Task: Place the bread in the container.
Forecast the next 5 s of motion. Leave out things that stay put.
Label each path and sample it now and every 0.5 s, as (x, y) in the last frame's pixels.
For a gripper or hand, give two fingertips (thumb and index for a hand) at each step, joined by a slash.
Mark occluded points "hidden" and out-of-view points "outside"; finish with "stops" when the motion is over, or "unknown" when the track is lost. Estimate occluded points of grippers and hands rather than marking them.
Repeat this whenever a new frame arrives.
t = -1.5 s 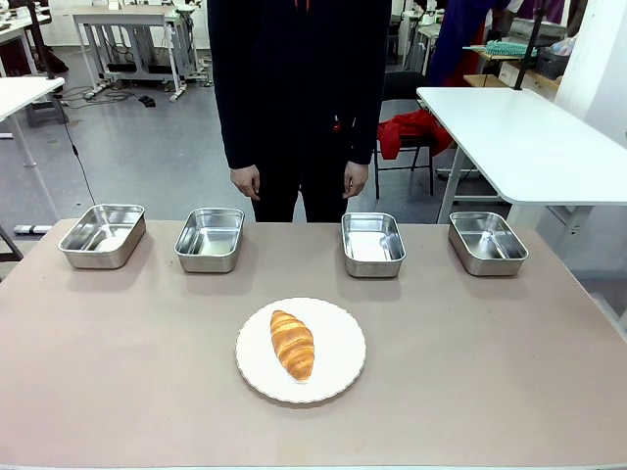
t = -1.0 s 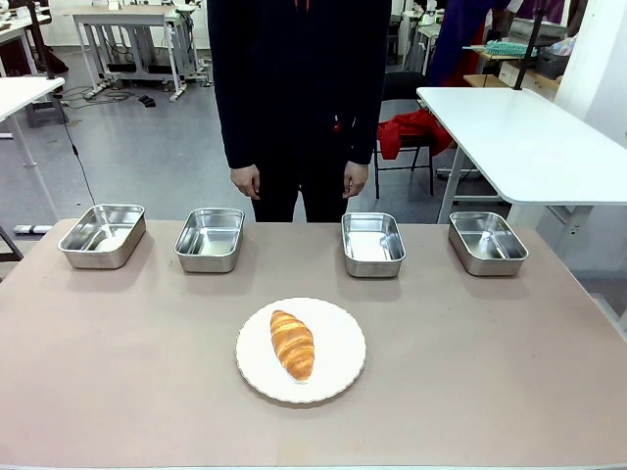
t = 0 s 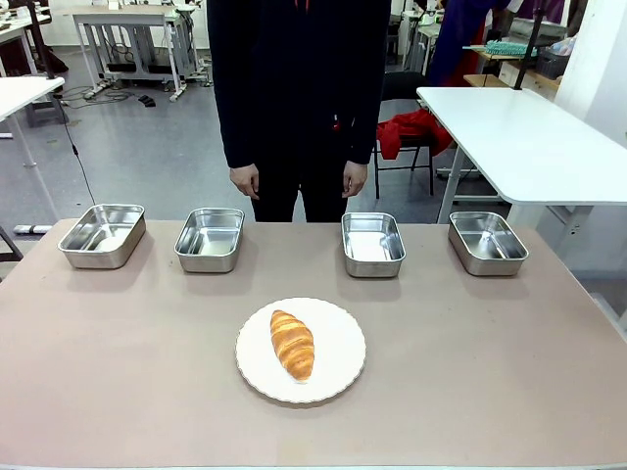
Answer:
hand on the left: (257, 192)/(258, 199) (234, 196)/(226, 206) (180, 193)/(169, 205) (138, 191)/(123, 205) (144, 194)/(122, 205) (146, 194)/(123, 205) (141, 191)/(125, 205) stops
hand on the right: (345, 190)/(343, 197) (346, 190)/(343, 197) (350, 189)/(347, 196) (358, 188)/(355, 194) (392, 183)/(388, 189) (398, 184)/(394, 191) (389, 186)/(386, 192) (359, 189)/(356, 195) (347, 190)/(344, 196) stops
robot's left gripper: outside outside outside outside outside outside outside (25, 130)/(13, 120) (172, 199)/(142, 187) (248, 262)/(211, 245) (248, 264)/(211, 247)

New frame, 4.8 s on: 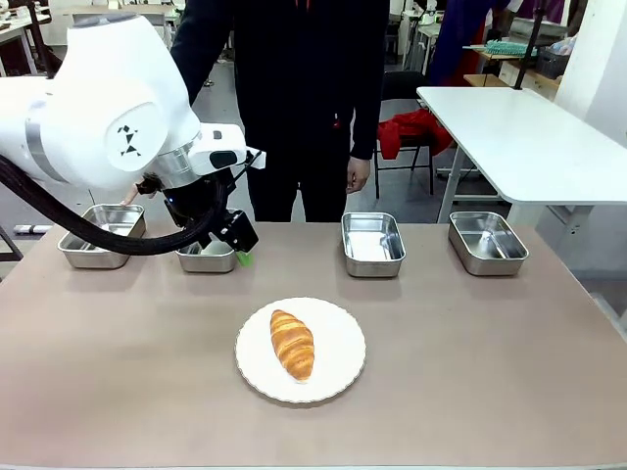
golden croissant: (293, 345) (293, 345) (293, 345) (293, 345) (293, 345) (293, 345) (293, 345) (292, 345) (282, 330) (232, 257) (181, 197)
robot's left gripper: (248, 262)/(211, 245) (264, 272)/(222, 257) (294, 315)/(239, 317) (305, 331)/(251, 341) (319, 329)/(268, 337) (322, 335)/(273, 344) (313, 345)/(276, 350) (306, 346)/(277, 349) (308, 345)/(279, 349) (273, 266)/(244, 270) (196, 194)/(168, 194)

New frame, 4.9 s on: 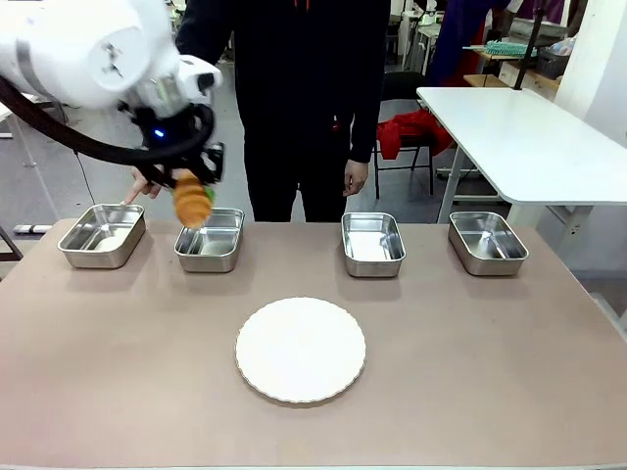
golden croissant: (192, 198) (144, 194) (129, 195) (106, 201) (89, 220) (99, 227) (100, 223) (108, 237) stops
hand on the left: (140, 190)/(125, 204) (140, 190)/(125, 204) (140, 190)/(125, 204) (139, 190)/(124, 204) (139, 190)/(124, 204) (139, 190)/(124, 204) (139, 190)/(124, 204) (139, 190)/(124, 205) (139, 190)/(124, 205) (185, 197)/(175, 210) (224, 190)/(218, 197)
robot's left gripper: (210, 198)/(182, 199) (160, 193)/(135, 192) (156, 195)/(132, 194) (118, 200)/(93, 198) (100, 223)/(79, 220) (116, 228)/(97, 224) (120, 223)/(94, 219) (125, 218)/(94, 213) (125, 218)/(94, 213) (120, 198)/(87, 191) (93, 181)/(51, 170)

